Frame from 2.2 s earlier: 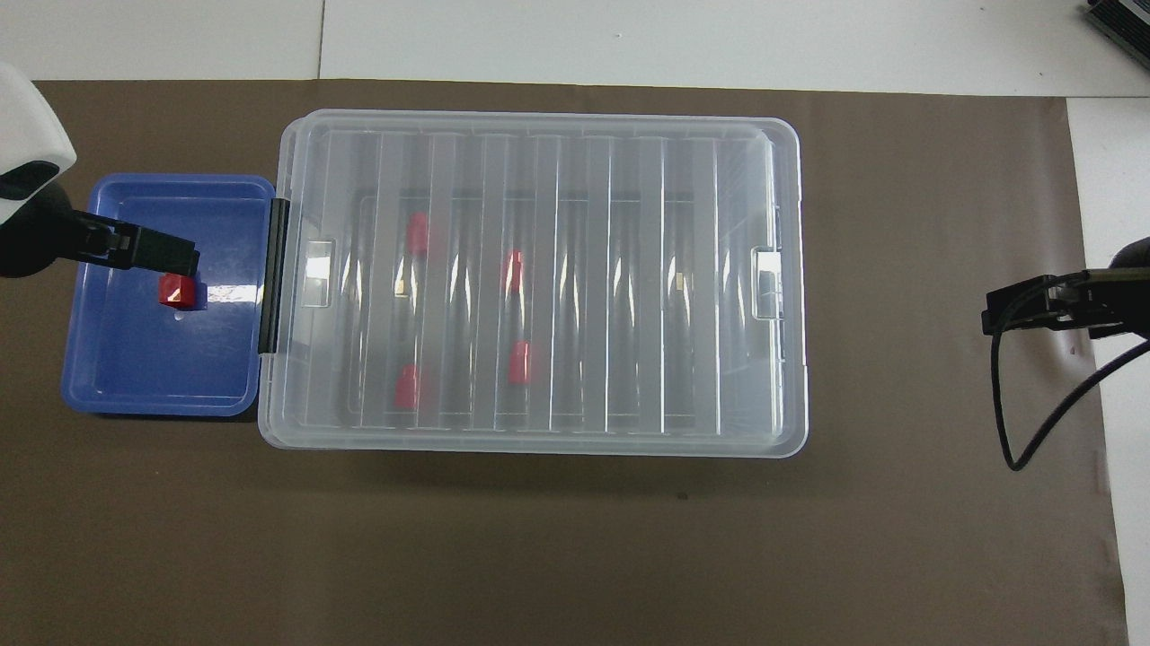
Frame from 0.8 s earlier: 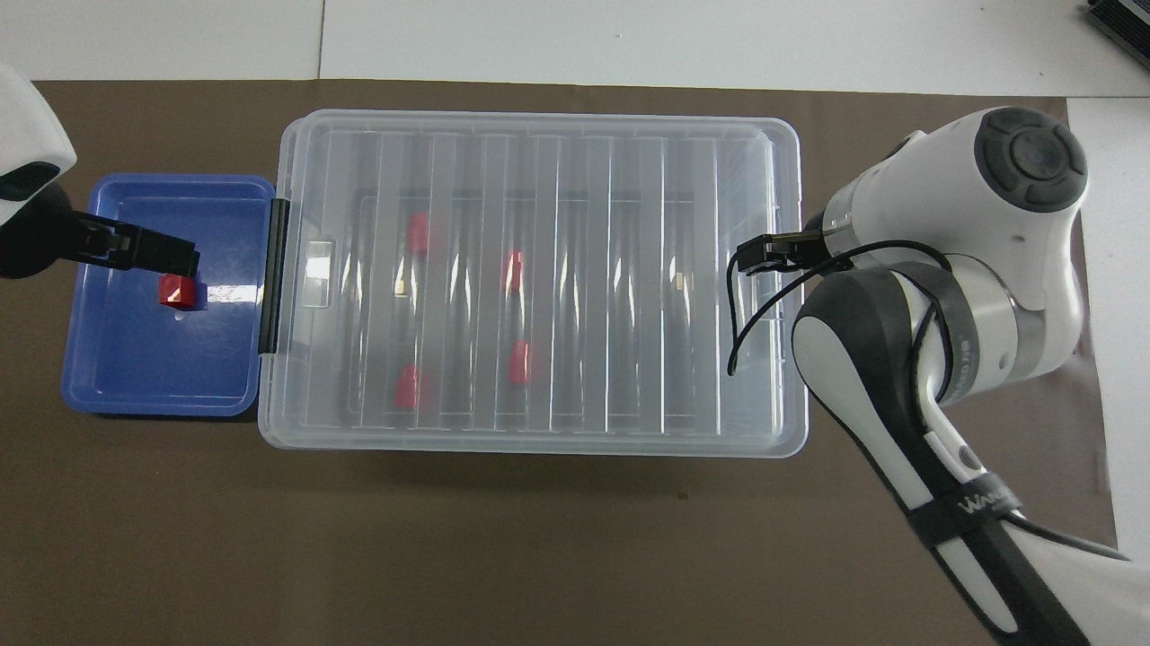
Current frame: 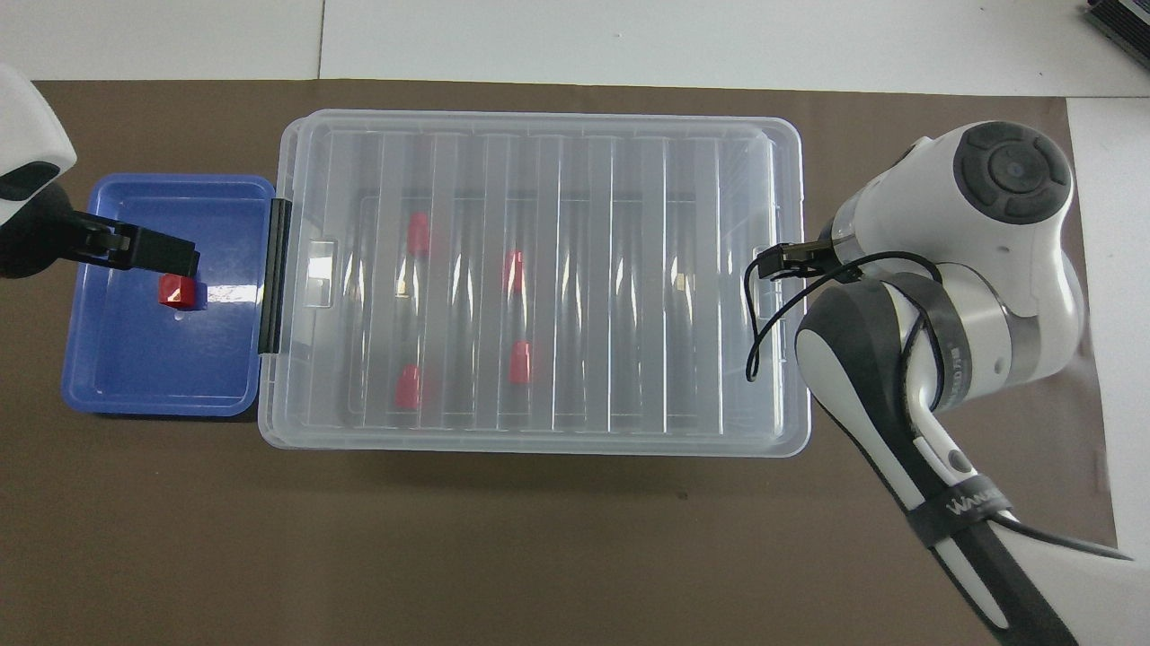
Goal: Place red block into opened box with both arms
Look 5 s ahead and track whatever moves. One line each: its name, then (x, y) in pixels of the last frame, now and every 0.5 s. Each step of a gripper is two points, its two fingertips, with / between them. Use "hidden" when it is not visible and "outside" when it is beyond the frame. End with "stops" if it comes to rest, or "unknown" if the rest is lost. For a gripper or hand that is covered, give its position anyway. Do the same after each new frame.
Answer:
clear ribbed plastic lid: (541, 282) (580, 280) (615, 281) (646, 283) (666, 284) (685, 284) (701, 285) (710, 285) stops
robot's left gripper: (186, 260)/(87, 243) (186, 260)/(87, 243) (185, 261)/(86, 245) (126, 257)/(25, 249) (130, 255)/(38, 255) (182, 270)/(105, 273) (198, 263)/(130, 269) (181, 278)/(114, 280) (192, 278)/(128, 280) (196, 283)/(139, 284) (183, 282)/(159, 282)
robot's right gripper: (852, 265)/(778, 270) (897, 259)/(820, 264) (932, 263)/(853, 267) (968, 266)/(886, 270) (990, 265)/(907, 271) (1013, 266)/(927, 274) (1029, 266)/(942, 275) (1042, 265)/(953, 276) (1045, 262)/(955, 273) (1050, 263)/(954, 263) (1099, 308)/(996, 292)

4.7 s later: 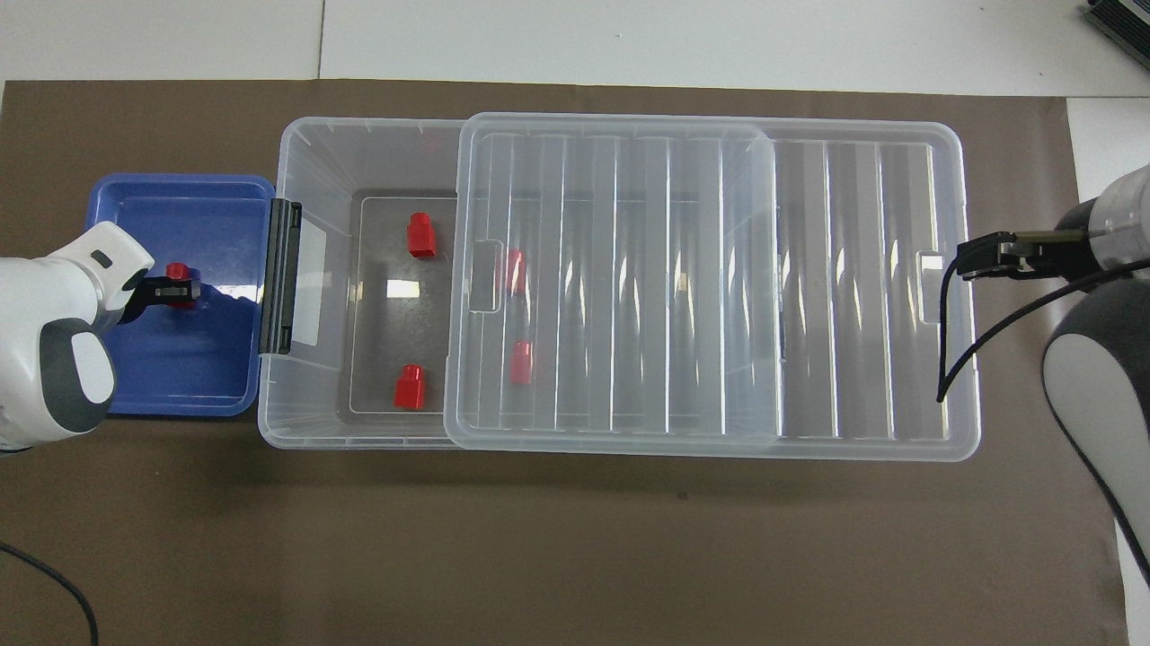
red block: (178, 285) (179, 281) (136, 251) (240, 235) (323, 232) (365, 234) (380, 247) (388, 266) stops
robot's left gripper: (190, 283)/(151, 284) (185, 282)/(162, 283) (140, 236)/(111, 241) (249, 222)/(220, 234) (347, 208)/(320, 221) (379, 220)/(354, 230) (391, 231)/(367, 238) (393, 253)/(370, 259) (393, 267)/(370, 271) (401, 265)/(365, 272) (410, 248)/(351, 272)
robot's right gripper: (1073, 274)/(972, 270) (1111, 313)/(1007, 296) (1107, 312)/(1004, 296) (1110, 312)/(1007, 296) (1113, 312)/(1010, 297) (1119, 312)/(1015, 296) stops

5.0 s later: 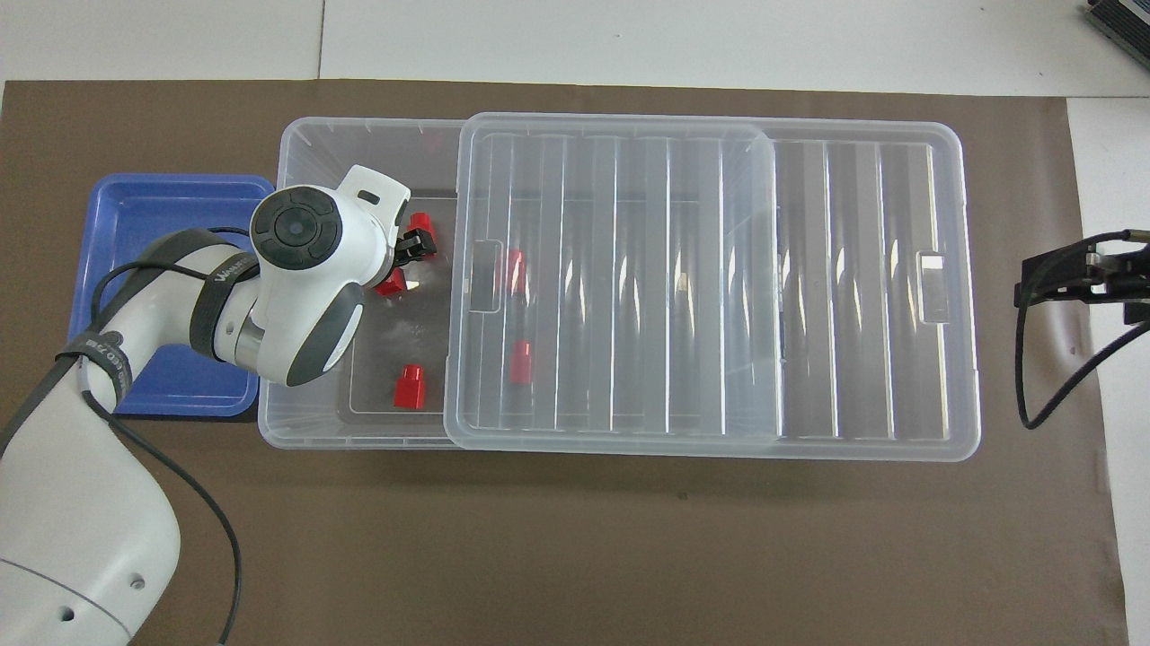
clear ribbed plastic lid: (712, 285) (712, 285) (712, 285) (712, 285) (712, 285) (711, 285) (692, 285) (634, 283) (590, 282) (560, 282) (540, 282)
robot's left gripper: (411, 250)/(351, 273) (393, 233)/(337, 274) (357, 208)/(303, 265) (194, 208)/(107, 247) (107, 234)/(7, 240) (100, 252)/(5, 252) (103, 252)/(6, 250) (119, 256)/(23, 252) (149, 258)/(54, 250) stops
robot's right gripper: (1127, 313)/(1023, 296) (1127, 313)/(1023, 296) (1126, 313)/(1023, 296) (1095, 297)/(1020, 292) (1032, 264)/(1031, 264) (987, 246)/(986, 246) (955, 243)/(954, 243) (889, 240)/(888, 240) (849, 241)/(848, 241) (819, 245)/(818, 245) (802, 248)/(801, 248)

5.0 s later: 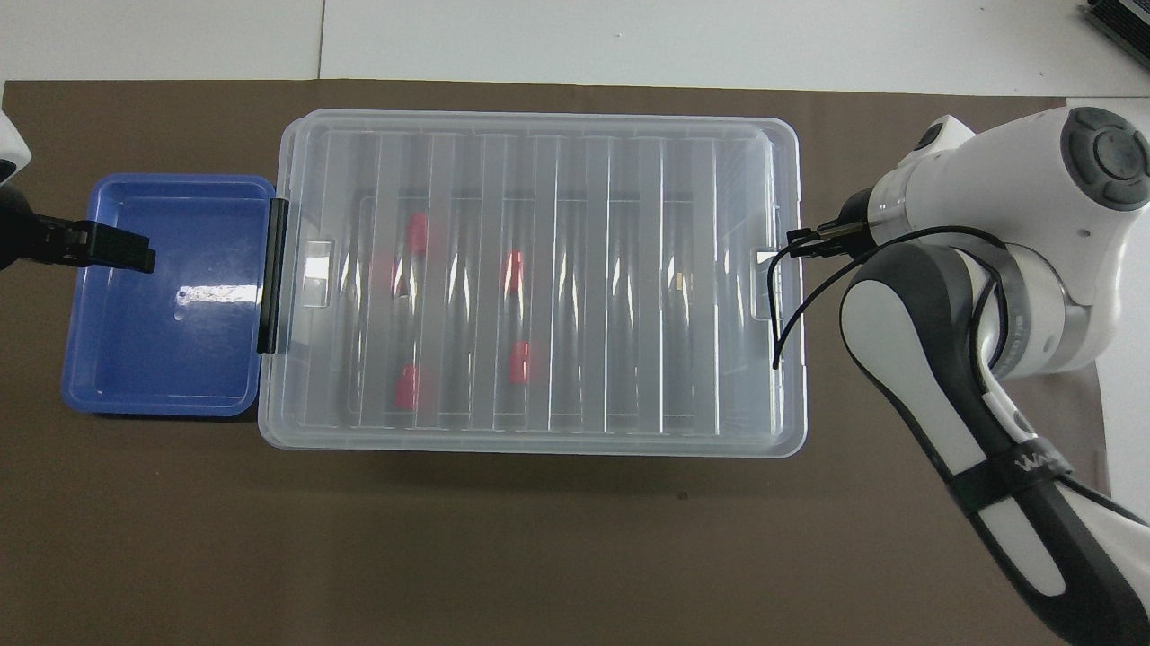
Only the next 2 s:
robot's right gripper: (802, 248)/(801, 248) (842, 233)/(803, 240) (947, 223)/(868, 236) (1068, 257)/(973, 256) (1129, 306)/(1028, 296)

